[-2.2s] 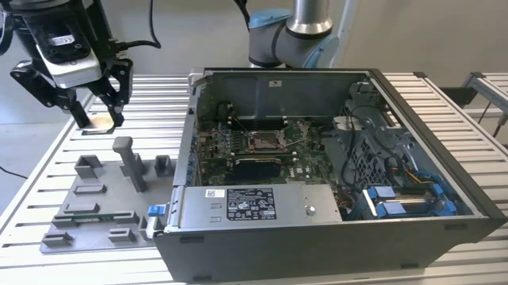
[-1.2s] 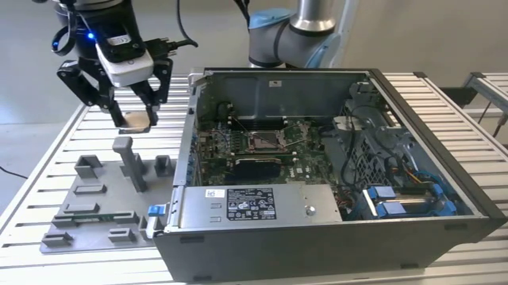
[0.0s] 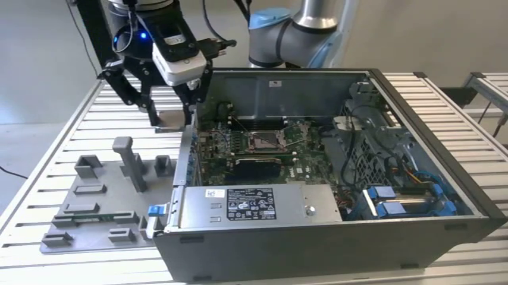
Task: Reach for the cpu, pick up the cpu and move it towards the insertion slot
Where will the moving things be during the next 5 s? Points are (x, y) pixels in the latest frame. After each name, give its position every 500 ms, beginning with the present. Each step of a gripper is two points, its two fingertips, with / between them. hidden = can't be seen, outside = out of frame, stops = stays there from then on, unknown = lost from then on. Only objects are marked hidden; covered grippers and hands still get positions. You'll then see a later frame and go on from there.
square silver CPU: (171, 121) (185, 121) (200, 120) (218, 120) (230, 119) (245, 119) (259, 118) (271, 118) (277, 117) stops
black two-finger gripper: (155, 123)/(188, 122) (169, 123)/(202, 122) (184, 123)/(217, 122) (202, 123)/(235, 122) (214, 123)/(247, 122) (228, 123)/(261, 121) (242, 122)/(275, 121) (256, 121)/(287, 120) (262, 121)/(293, 120) stops

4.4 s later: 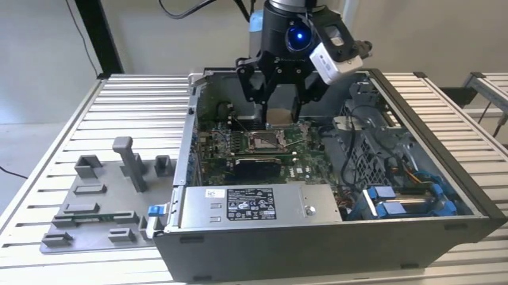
square silver CPU: (279, 117) (279, 117) (279, 116) (277, 111) (276, 106) (275, 101) (274, 97) (273, 93) (272, 90) stops
black two-finger gripper: (264, 121)/(295, 120) (264, 121)/(295, 120) (264, 120)/(295, 119) (262, 114)/(293, 114) (262, 109)/(291, 108) (261, 104)/(289, 104) (259, 100)/(288, 100) (259, 96)/(286, 96) (258, 93)/(285, 93) stops

